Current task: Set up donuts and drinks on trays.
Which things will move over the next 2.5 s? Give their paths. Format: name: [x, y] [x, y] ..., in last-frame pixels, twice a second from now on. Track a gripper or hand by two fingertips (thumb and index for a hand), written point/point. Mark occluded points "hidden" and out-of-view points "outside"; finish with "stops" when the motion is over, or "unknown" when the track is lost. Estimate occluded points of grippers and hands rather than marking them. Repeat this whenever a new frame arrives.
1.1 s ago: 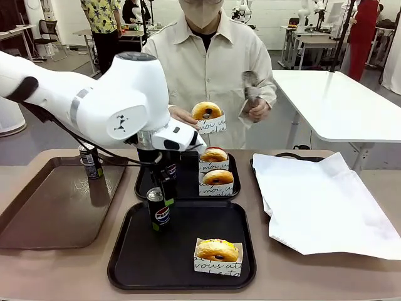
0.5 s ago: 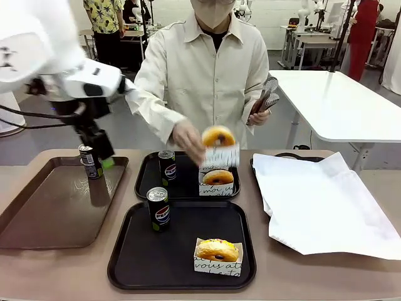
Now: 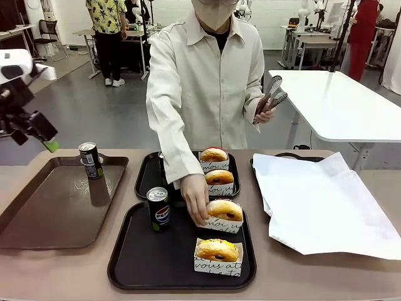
metal serving tongs: [269, 99] [255, 102] [240, 102] [228, 103] [228, 106] [233, 107]
human hand on the left: [207, 204]/[207, 218] [185, 133]/[184, 145] outside outside outside outside
human hand on the right: [265, 103]/[265, 112] [252, 107]/[250, 115] [237, 108]/[236, 116] [226, 109]/[225, 117] [226, 112]/[225, 120] [231, 114]/[230, 122]
robot's left gripper: [54, 150]/[26, 143] [52, 154]/[23, 151] [53, 144]/[25, 147] outside outside outside

